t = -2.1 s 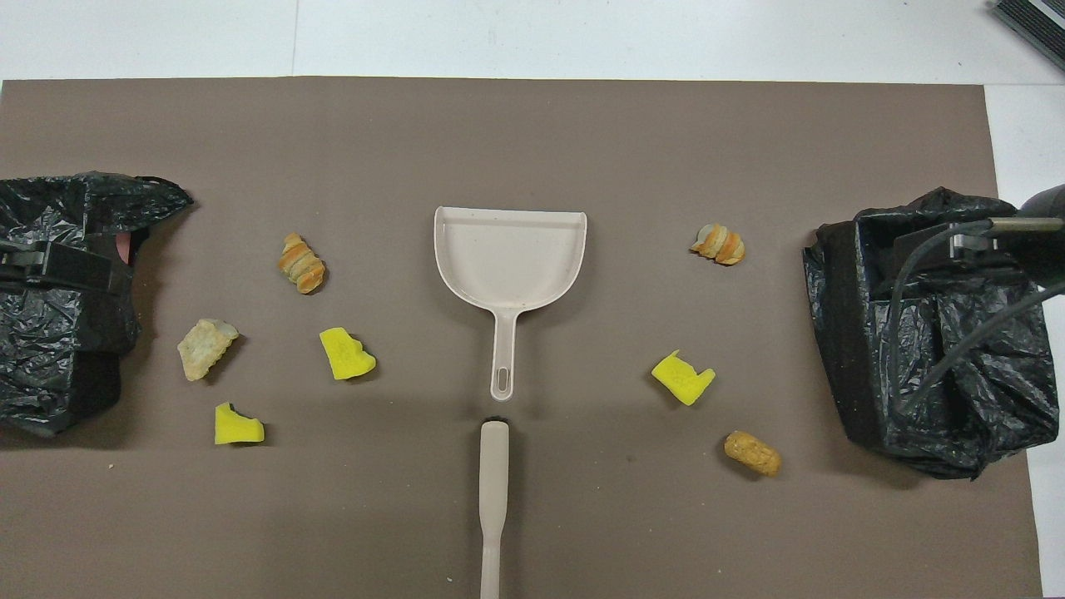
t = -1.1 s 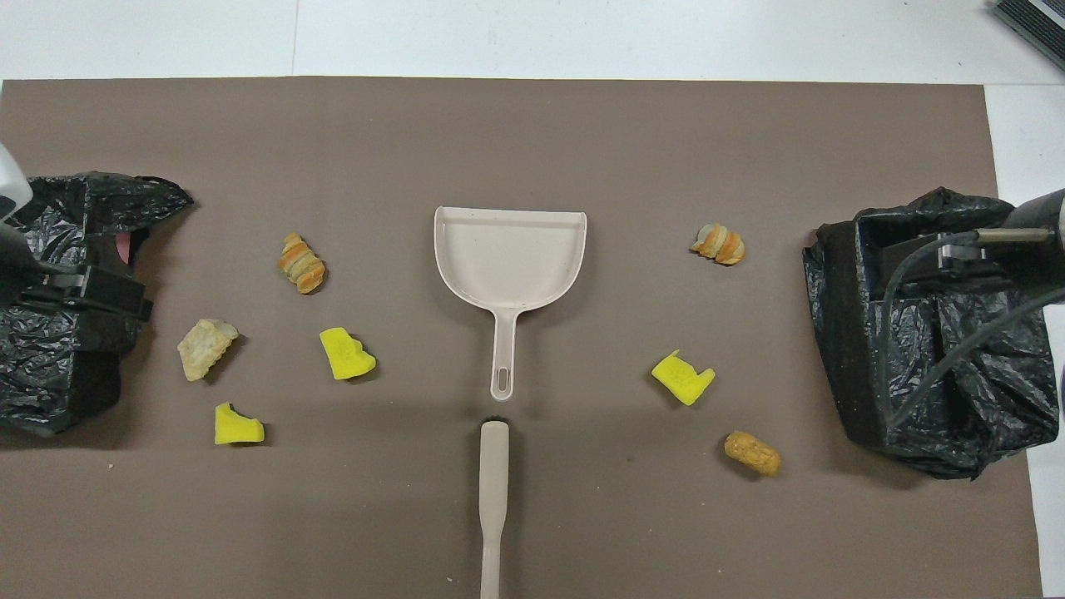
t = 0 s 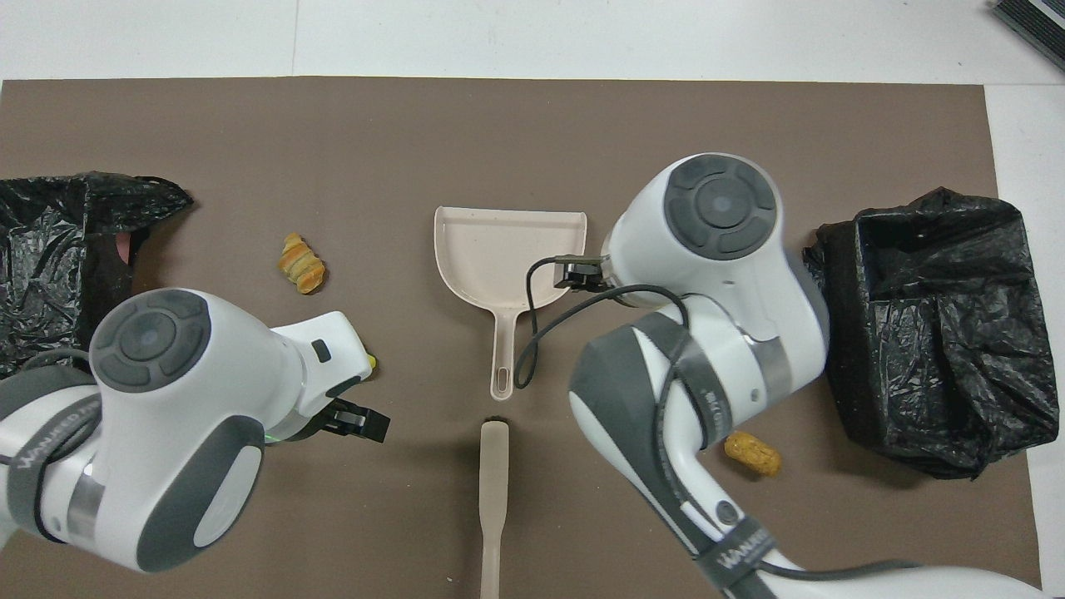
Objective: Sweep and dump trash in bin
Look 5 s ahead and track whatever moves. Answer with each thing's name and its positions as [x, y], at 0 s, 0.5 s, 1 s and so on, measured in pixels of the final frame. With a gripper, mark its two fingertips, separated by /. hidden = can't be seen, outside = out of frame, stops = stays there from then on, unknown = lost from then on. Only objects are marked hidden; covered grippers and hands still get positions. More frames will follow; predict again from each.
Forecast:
beige dustpan: [509, 273] [509, 273] [509, 273] [509, 273] [501, 260] [539, 196] [539, 230] [534, 299] [519, 324] [515, 304] [499, 314]
beige hand brush: [493, 516] [493, 516] [493, 516] [493, 516] [493, 516] [494, 516] [449, 473] [369, 458] [256, 454] [219, 467] [262, 413]
pale pastry piece: hidden [206, 348] [206, 348] [206, 348] [206, 348] [206, 348] [206, 348] [206, 348] [206, 348] [208, 343] [219, 306]
small yellow sponge piece: hidden [238, 426] [238, 426] [238, 426] [238, 426] [238, 426] [238, 426] [238, 426] hidden [242, 421] [279, 379]
robot's left gripper: [366, 424]/[297, 406] [428, 477]/[367, 456] [454, 496]/[394, 477] [505, 540]/[442, 526] [523, 576]/[461, 569] [509, 574]/[483, 573] [468, 515]/[451, 520] [402, 494]/[384, 504] [287, 477]/[270, 491] [261, 490]/[245, 503] [294, 445]/[277, 456]
robot's right gripper: [652, 289]/[581, 283] [566, 327]/[502, 325] [532, 350]/[470, 350] [522, 360]/[484, 360] [517, 346]/[496, 348] [610, 281]/[592, 292] [637, 280]/[626, 299] [639, 287]/[640, 309] [621, 298]/[624, 319] [617, 295]/[616, 316] [594, 301]/[594, 321]

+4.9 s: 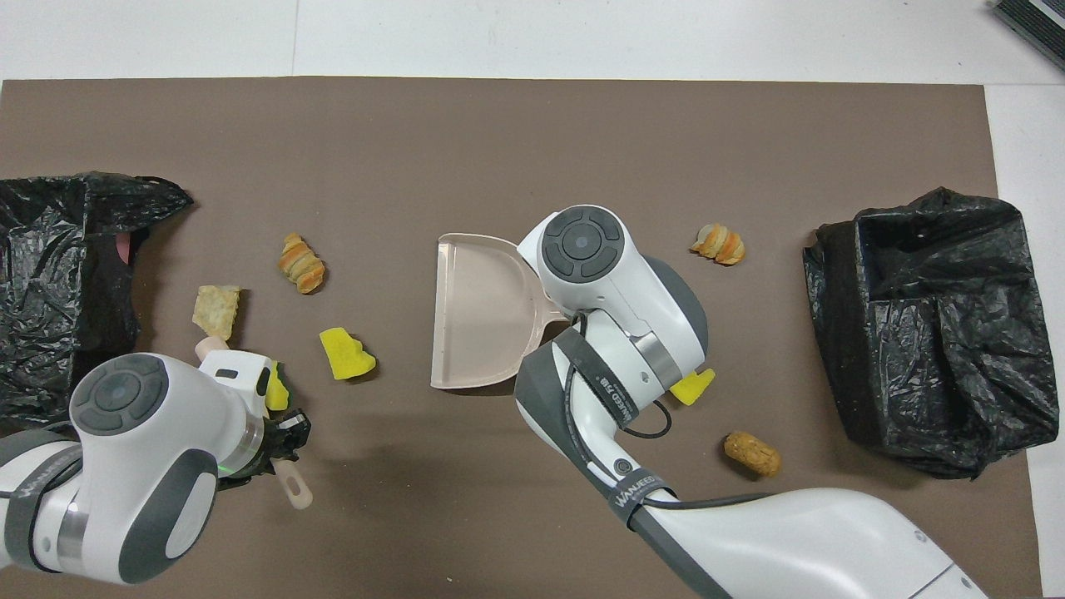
beige dustpan: [498, 313] [505, 320] [506, 322] [506, 323] [507, 309] [503, 302] [505, 301] [509, 299] [510, 300] [516, 298] [567, 278]
beige hand brush: [253, 421] [327, 388] [412, 383] [364, 344] [232, 316] [158, 324] [216, 328] [326, 328] [426, 348] [445, 348] [409, 361]
striped croissant piece: [301, 263] [301, 263] [301, 263] [301, 263] [301, 263] [301, 263] [318, 260] [373, 256] [460, 263] [509, 264] [557, 242]
pale pastry piece: [216, 311] [225, 293] [222, 296] [221, 296] [221, 296] [221, 296] [260, 297] [358, 303] [454, 312] [489, 314] [534, 299]
small yellow sponge piece: [270, 388] [348, 350] [443, 341] [457, 337] [455, 323] [449, 311] [453, 310] [463, 308] [482, 310] [511, 308] [564, 287]
yellow sponge piece: [346, 354] [385, 355] [476, 356] [491, 355] [488, 344] [481, 339] [483, 337] [490, 338] [502, 342] [523, 341] [577, 322]
robot's left gripper: [287, 453]/[270, 464] [358, 411]/[343, 420] [439, 426]/[422, 431] [392, 383]/[376, 390] [259, 356]/[241, 364] [144, 378]/[124, 384] [229, 368]/[211, 371] [334, 371]/[317, 370] [436, 402]/[420, 399] [458, 400]/[441, 399] [418, 401]/[400, 405]
robot's right gripper: [594, 302]/[594, 322] [601, 293]/[604, 313] [601, 292]/[605, 312] [601, 290]/[605, 310] [603, 289]/[605, 309] [599, 295]/[598, 315] [603, 297]/[602, 316] [608, 295]/[607, 315] [608, 295]/[607, 315] [611, 290]/[612, 310] [662, 257]/[663, 278]

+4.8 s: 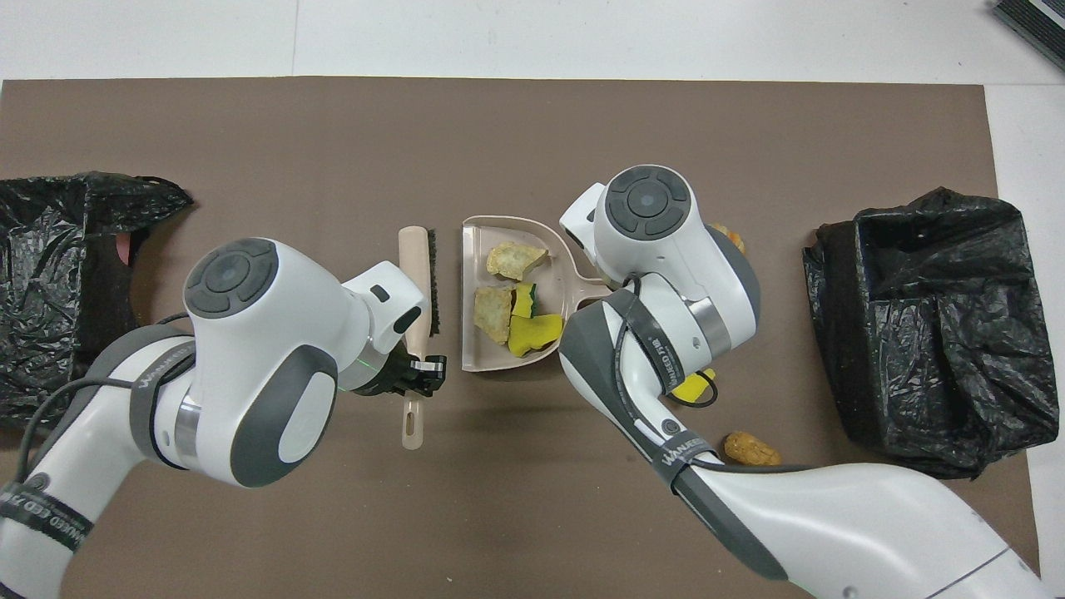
beige dustpan: [524, 293] [624, 258] [784, 283] [928, 315] [1010, 352] [1022, 366] [1035, 376] [1058, 369] [958, 311] [827, 235] [672, 163]
beige hand brush: [414, 333] [403, 399] [444, 472] [455, 490] stops
striped croissant piece: [516, 260] [612, 220] [765, 243] [907, 275] [980, 318] [946, 325] [904, 322] [894, 316] hidden hidden [894, 316]
pale pastry piece: [493, 313] [589, 281] [741, 310] [885, 347] [962, 384] [931, 386] [897, 382] stops
small yellow sponge piece: [521, 301] [622, 268] [781, 296] [929, 328] [1010, 366] [995, 376] [960, 378] [939, 378] stops
yellow sponge piece: [534, 334] [634, 304] [791, 335] [938, 368] [1020, 404] [1001, 413] [964, 415] [943, 413] hidden hidden [942, 413]
robot's left gripper: [425, 386]/[407, 387] [423, 445]/[405, 450] [461, 524]/[443, 526] [480, 514]/[437, 523] [439, 402]/[377, 418] [324, 314]/[257, 327] [193, 280]/[122, 287] [111, 272]/[34, 279] [96, 268]/[6, 268] [79, 276]/outside [80, 282]/outside
robot's right gripper: [626, 278]/[627, 298] [739, 246]/[740, 268] [911, 272]/[912, 297] outside outside outside outside outside outside [964, 323]/[942, 344] [723, 266]/[698, 275]

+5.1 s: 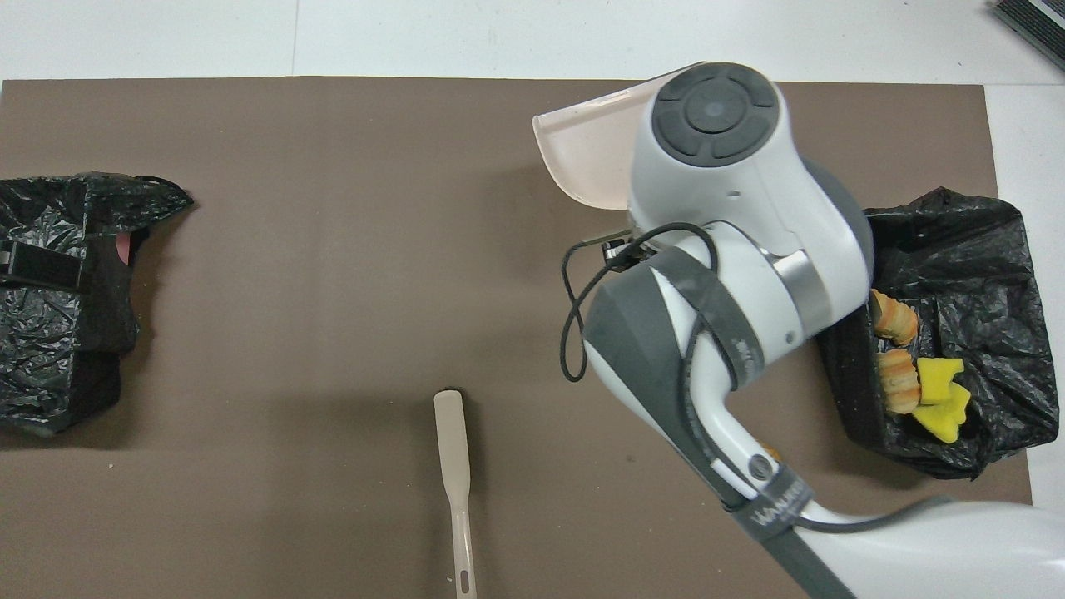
beige dustpan: [626, 150] [517, 189] [466, 218] [459, 226] [459, 226] [459, 226] [459, 226] [459, 226] [459, 226] [454, 222] [434, 208]
beige hand brush: [456, 491] [456, 491] [456, 491] [456, 491] [456, 491] [456, 491] [456, 491] [458, 492] [464, 495] [501, 499] [612, 502]
robot's left gripper: [78, 282]/outside [80, 293]/outside [86, 311]/outside [116, 323]/[25, 317] [193, 302]/[108, 290] [327, 267]/[250, 257] [446, 269]/[380, 264] [479, 290]/[417, 289] [487, 304]/[430, 303] [465, 299]/[445, 299] [446, 289]/[426, 287]
robot's right gripper: [671, 260]/[646, 265] [519, 279]/[496, 280] [467, 304]/[446, 304] [467, 310]/[445, 310] [486, 334]/[428, 333] [481, 464]/[413, 472] [487, 545]/[428, 557] [491, 555]/[452, 562] [476, 558]/[458, 562] [495, 581]/[476, 581] [611, 578]/[592, 571]

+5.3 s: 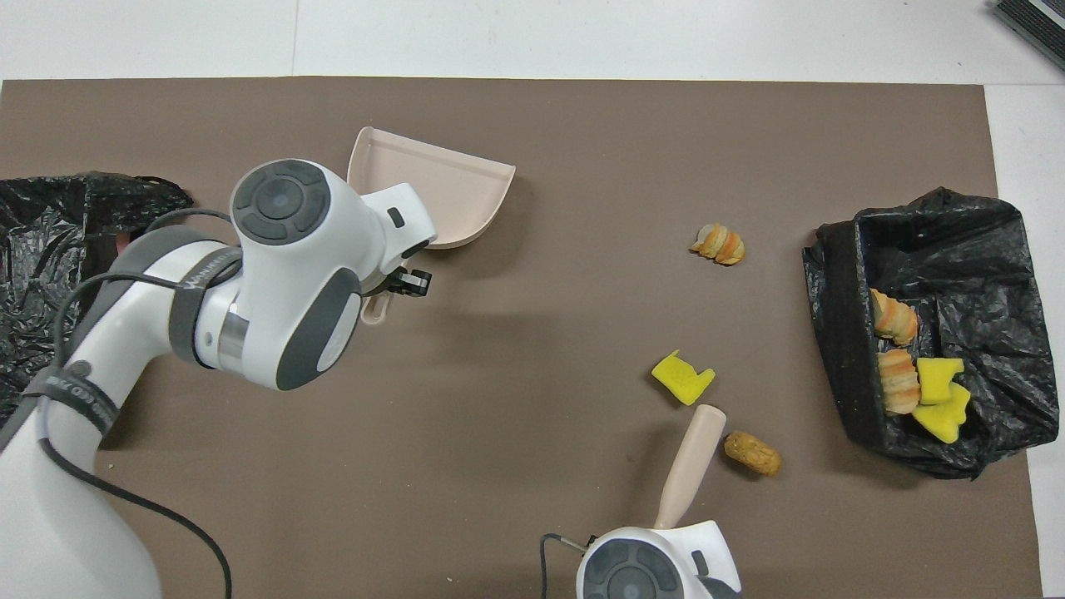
beige dustpan: [423, 200] [388, 221] [406, 252] [448, 313] [483, 359] [513, 374] [519, 376] [518, 372] [517, 356] stops
beige hand brush: [676, 504] [757, 507] [757, 510] [725, 455] [692, 412] [632, 422] [583, 413] [614, 347] [721, 276] [760, 264] [705, 295]
notched yellow sponge piece: [682, 378] [682, 378] [682, 378] [678, 375] [649, 358] [598, 359] [533, 379] [535, 375] [532, 360] [530, 350] [526, 353]
brown nugget: [752, 453] [752, 453] [744, 446] [698, 421] [664, 406] [606, 414] [557, 422] [542, 428] [550, 408] [554, 395] [552, 398]
striped croissant piece: [717, 245] [717, 245] [717, 245] [717, 245] [717, 245] [717, 245] [717, 245] [717, 245] hidden [715, 245] [661, 267]
robot's left gripper: [398, 284]/[377, 278] [310, 292]/[295, 277] [297, 289]/[291, 268] [343, 337]/[340, 316] [383, 373]/[383, 352] [417, 392]/[415, 372] [421, 394]/[419, 373] [421, 392]/[420, 372] [423, 392]/[417, 372] [426, 396]/[418, 377] [421, 403]/[413, 384]
robot's right gripper: [652, 578]/[634, 568] [731, 572]/[715, 559] [741, 581]/[724, 569] [714, 519]/[697, 511] [689, 475]/[672, 469] [635, 496]/[617, 494] [581, 486]/[563, 486] [623, 411]/[605, 411] [749, 324]/[730, 326] [799, 312]/[781, 316] [743, 337]/[726, 343]

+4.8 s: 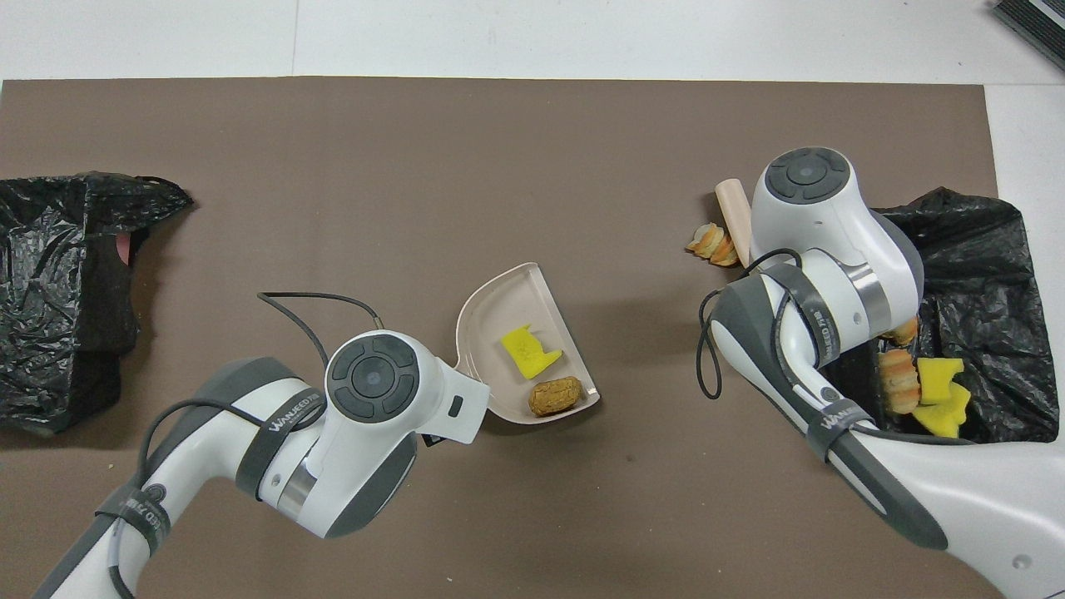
beige dustpan: [517, 349] [511, 353] [513, 353] [488, 329] [410, 285] [301, 251] [141, 275] [20, 311] [7, 302] hidden hidden
beige hand brush: [752, 271] [642, 328] [564, 386] [589, 389] [559, 436] [498, 504] [498, 516] stops
notched yellow sponge piece: [529, 351] [522, 356] [496, 379] [469, 351] [390, 308] [276, 276] [122, 296] [3, 338] hidden hidden hidden
brown nugget: [554, 396] [549, 401] [538, 406] [511, 383] [431, 341] [318, 314] [155, 343] [18, 378] [4, 362] stops
striped croissant piece: [712, 245] [592, 296] [519, 361] [493, 336] [418, 293] [311, 261] [161, 283] [23, 316] hidden [48, 301] [62, 301]
robot's left gripper: [426, 400]/[418, 382] [418, 404]/[411, 385] [421, 403]/[414, 384] [395, 370]/[390, 351] [305, 317]/[300, 296] [172, 285]/[169, 262] outside outside outside outside outside
robot's right gripper: [785, 318]/[768, 323] [674, 381]/[659, 387] [608, 441]/[593, 449] [623, 453]/[605, 458] [575, 516]/[555, 517] [513, 586]/[494, 587] [513, 591]/[495, 592] [525, 579]/[483, 581] [572, 478]/[504, 467] [657, 418]/[580, 406] [693, 389]/[612, 374]

